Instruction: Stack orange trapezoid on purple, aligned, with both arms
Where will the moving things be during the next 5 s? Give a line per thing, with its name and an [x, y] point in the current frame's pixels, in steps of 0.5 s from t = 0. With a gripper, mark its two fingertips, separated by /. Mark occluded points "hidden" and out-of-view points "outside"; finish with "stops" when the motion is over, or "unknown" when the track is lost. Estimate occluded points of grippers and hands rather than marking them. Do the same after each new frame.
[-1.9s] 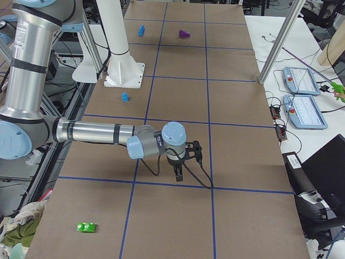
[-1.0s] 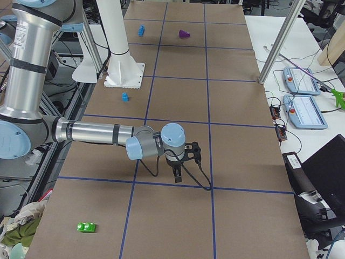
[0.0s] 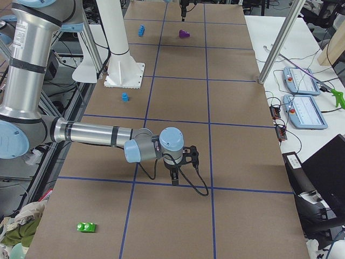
purple trapezoid block: [184, 34] [184, 34] [184, 34] [184, 38] [184, 46] [185, 55] [186, 68] [187, 76] stops
robot's left gripper: [181, 17]/[182, 21] [179, 30]/[181, 35] [180, 32]/[181, 38] [180, 35]/[181, 37] [184, 39]/[185, 41] [181, 55]/[181, 58] [182, 71]/[182, 75] [183, 76]/[183, 79] stops

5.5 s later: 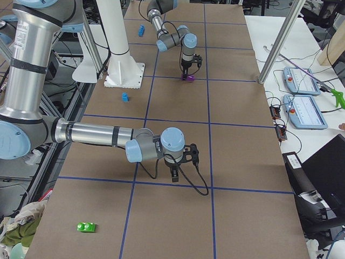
orange trapezoid block: hidden hidden hidden [176, 147] [176, 147] [176, 147] [177, 145] [180, 137] [183, 128] [187, 102] [190, 74]
robot's left gripper: [183, 77]/[183, 80] [185, 72]/[184, 80] [186, 61]/[186, 69] [186, 59]/[186, 67] [186, 59]/[186, 67] [185, 59]/[186, 67] [185, 59]/[186, 67] [185, 59]/[186, 67] [185, 52]/[185, 59] [184, 40]/[182, 47] [184, 33]/[182, 39]
robot's right gripper: [173, 159]/[175, 177] [174, 157]/[176, 175] [175, 147]/[175, 163] [177, 137]/[176, 152] [175, 137]/[175, 152] [174, 137]/[174, 151] [174, 141]/[174, 154] [174, 144]/[174, 149] [180, 128]/[180, 133] [190, 94]/[190, 98] [187, 72]/[187, 75]

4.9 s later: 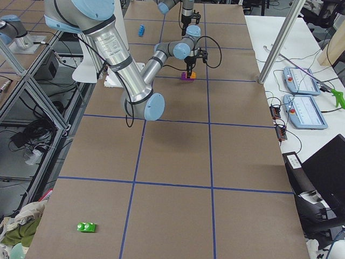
orange trapezoid block: [191, 75] [188, 71] [186, 69] [187, 70] [188, 70] [190, 69] [188, 70] stops
robot's right gripper: [188, 75]/[188, 78] [185, 69]/[185, 72] [183, 68]/[183, 71] [184, 69]/[185, 72] [185, 70]/[186, 73] [187, 69]/[187, 72] [185, 70]/[185, 73] stops

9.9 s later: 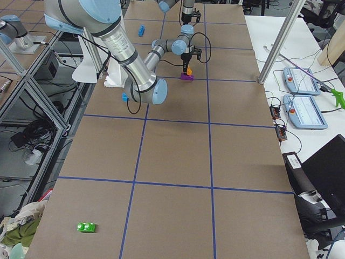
robot's left gripper: [184, 33]/[182, 39] [184, 33]/[182, 39] [184, 33]/[182, 39] [184, 34]/[182, 39] [184, 33]/[183, 39] [184, 33]/[183, 39] [184, 33]/[183, 39] [184, 33]/[183, 39] [184, 33]/[183, 39] [185, 32]/[183, 38] [189, 24]/[187, 30]
robot's right gripper: [186, 71]/[185, 74] [185, 71]/[185, 74] [185, 72]/[184, 75] [186, 72]/[185, 75] [186, 72]/[185, 75] [186, 73]/[185, 76] [186, 73]/[185, 76] [187, 73]/[185, 77] [188, 67]/[185, 75] [189, 61]/[186, 69] [192, 69]/[191, 78]

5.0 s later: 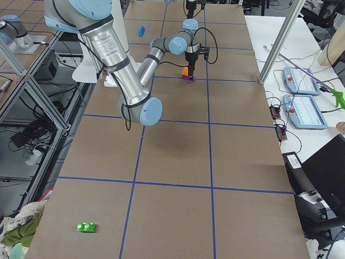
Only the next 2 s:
robot's left gripper: [189, 24]/[187, 29] [194, 9]/[191, 14] outside/[194, 2] outside outside
robot's right gripper: [193, 70]/[191, 78] [199, 91]/[200, 102] [201, 120]/[205, 134] [196, 143]/[199, 160] [193, 147]/[195, 165]

